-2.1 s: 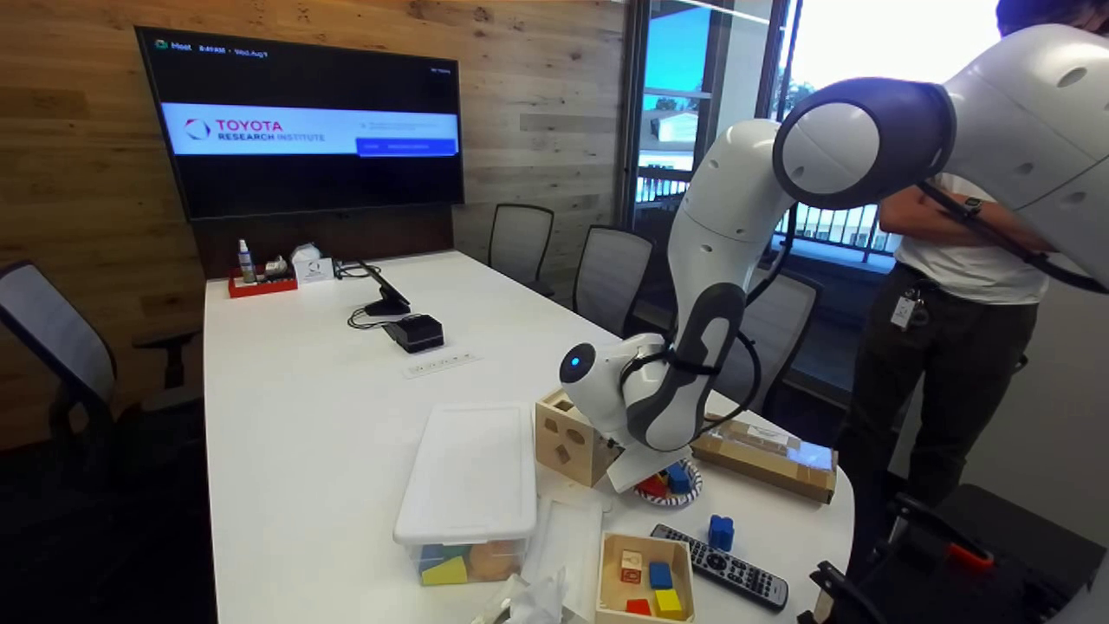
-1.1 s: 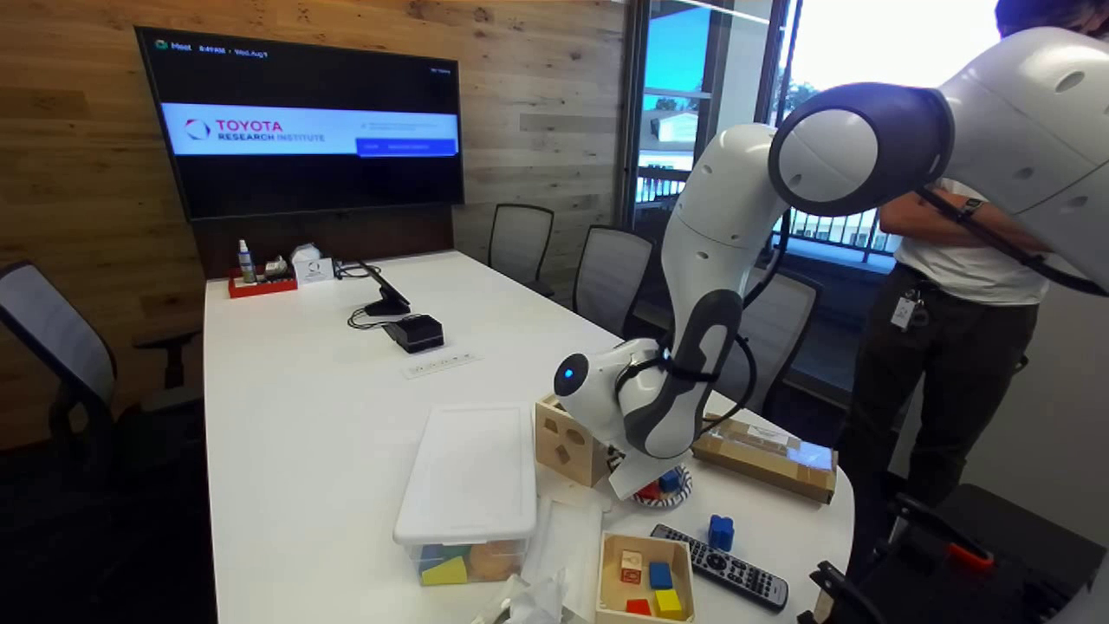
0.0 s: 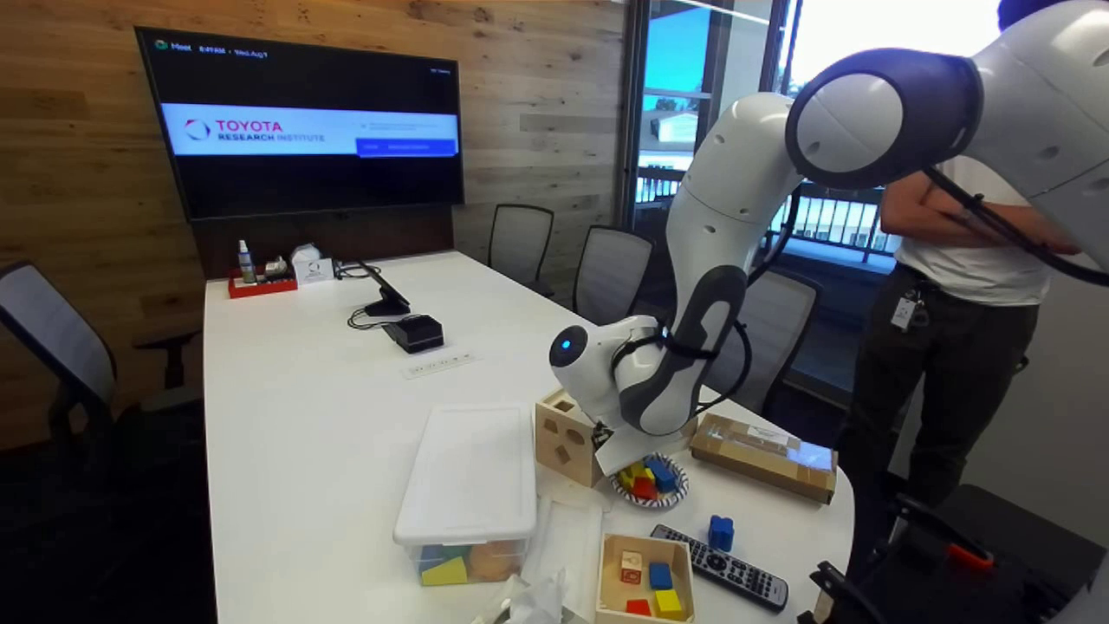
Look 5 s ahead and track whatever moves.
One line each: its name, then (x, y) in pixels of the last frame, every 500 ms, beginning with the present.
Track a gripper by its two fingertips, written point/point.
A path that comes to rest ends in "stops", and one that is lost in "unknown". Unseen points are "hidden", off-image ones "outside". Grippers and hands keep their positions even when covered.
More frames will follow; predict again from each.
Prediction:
striped paper bowl: (650, 482) (647, 485) (648, 485) (651, 484) (661, 482) (669, 480) (669, 480) (669, 480) (676, 480) (669, 477) (667, 477)
small yellow block: (627, 478) hidden hidden hidden hidden hidden hidden hidden hidden hidden (639, 422)
red block: (645, 489) (643, 493) (643, 494) (646, 493) (658, 488) (663, 485) (660, 485) (659, 486) (667, 491) (660, 482) (657, 482)
blue block: (662, 473) (660, 478) (662, 478) (666, 480) (679, 478) (686, 477) (684, 478) (685, 478) (693, 477) (684, 475) (683, 475)
tall yellow block: (641, 470) hidden hidden hidden hidden (667, 469) (667, 471) (667, 471) (672, 471) (663, 461) (659, 456)
gripper: (664, 438)/(625, 460) (661, 466)/(623, 492) (661, 465)/(623, 490) (660, 467)/(625, 490) (651, 478)/(639, 486) (650, 477)/(645, 480) (656, 473)/(641, 482) (659, 472)/(640, 484) (658, 482)/(650, 487) (649, 468)/(641, 472) (624, 422)/(616, 426)

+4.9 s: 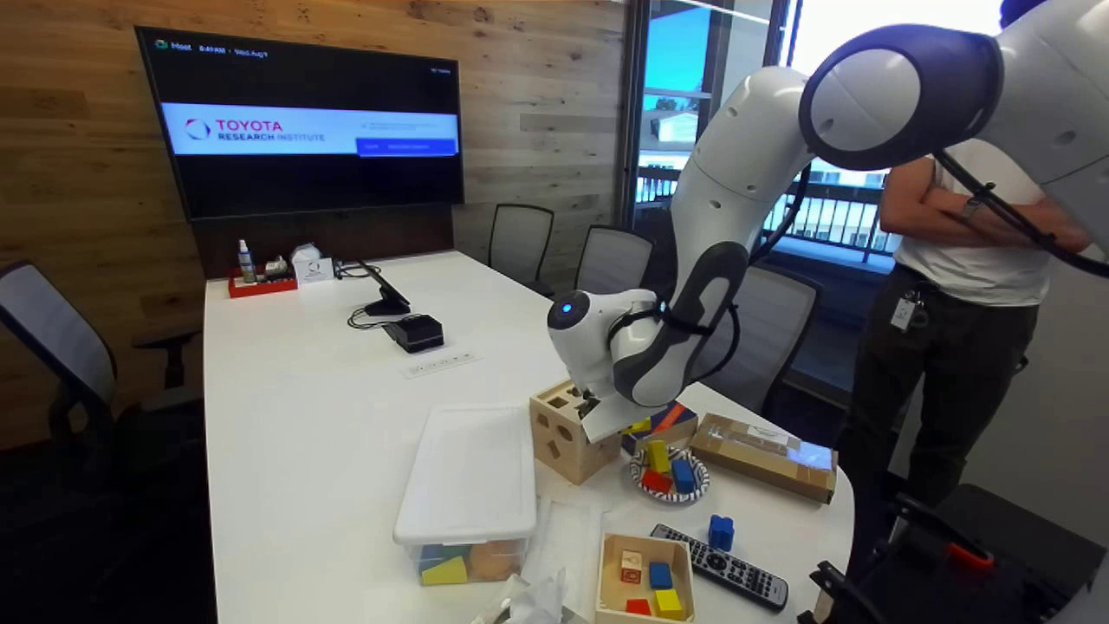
gripper: (626, 426)/(618, 430) (622, 419)/(614, 423) (626, 427)/(618, 432) (616, 431)/(608, 436) (607, 443)/(600, 449) (612, 462)/(605, 469) (609, 456)/(602, 463) (593, 430)/(585, 437) (591, 452)/(585, 460) (586, 454)/(580, 462) (590, 444)/(584, 453)

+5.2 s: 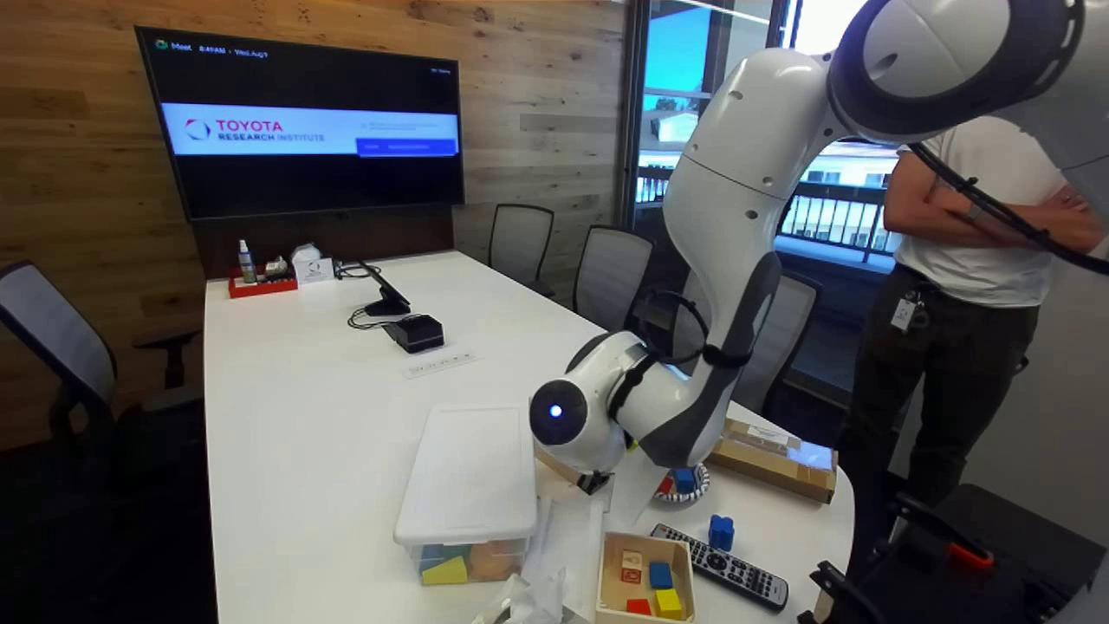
gripper: (617, 460)/(611, 469) (642, 476)/(637, 485) (640, 502)/(635, 513) (638, 509)/(633, 520) (640, 528)/(636, 540) (646, 551)/(642, 567) (648, 547)/(639, 583) (648, 546)/(639, 583) (650, 541)/(639, 586) (663, 523)/(645, 585) (662, 524)/(645, 585)

